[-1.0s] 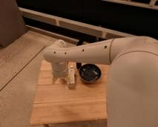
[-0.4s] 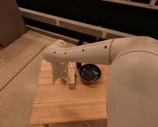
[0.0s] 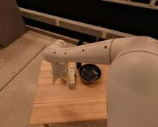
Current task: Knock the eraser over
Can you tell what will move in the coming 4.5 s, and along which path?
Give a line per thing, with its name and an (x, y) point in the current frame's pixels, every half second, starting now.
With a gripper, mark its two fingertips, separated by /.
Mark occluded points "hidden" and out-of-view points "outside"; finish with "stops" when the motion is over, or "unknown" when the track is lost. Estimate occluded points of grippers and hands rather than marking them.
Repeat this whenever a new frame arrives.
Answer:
robot's right gripper: (55, 84)/(71, 82) (55, 84)/(71, 82) (55, 84)/(71, 82) (58, 78)/(73, 76) (66, 72)/(81, 70) (67, 72)/(81, 70) (79, 71)/(92, 70) (80, 67)/(92, 67) (82, 67)/(94, 67) (79, 65)/(90, 64)

